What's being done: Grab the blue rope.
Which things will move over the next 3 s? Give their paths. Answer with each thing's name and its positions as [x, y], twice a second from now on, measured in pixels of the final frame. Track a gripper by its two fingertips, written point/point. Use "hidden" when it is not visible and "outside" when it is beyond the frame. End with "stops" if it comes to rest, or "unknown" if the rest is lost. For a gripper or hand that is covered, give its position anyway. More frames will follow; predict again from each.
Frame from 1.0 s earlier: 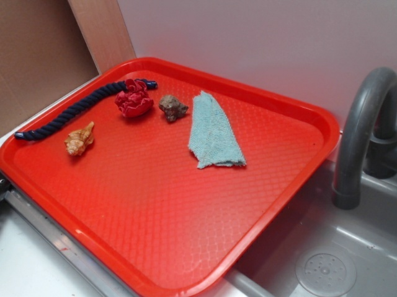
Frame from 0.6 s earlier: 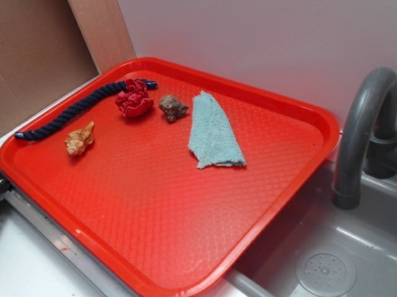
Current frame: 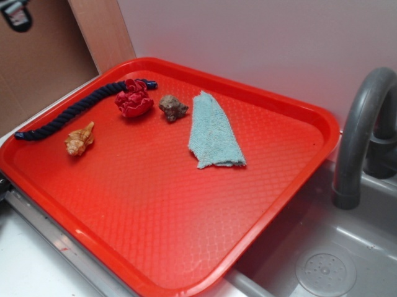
dark blue rope: [84, 105] [84, 105] [84, 105] [84, 105] [85, 104] [85, 99] [73, 72]
red crumpled paper ball: [134, 100] [134, 100] [134, 100] [135, 100] [136, 98] [139, 104] [141, 105]
robot's right gripper: outside/[7, 8] [56, 9]/[55, 23] [89, 46]/[88, 62] [104, 72]/[102, 89] [106, 78]/[105, 91] [109, 82]/[109, 91] [83, 27]/[89, 34]

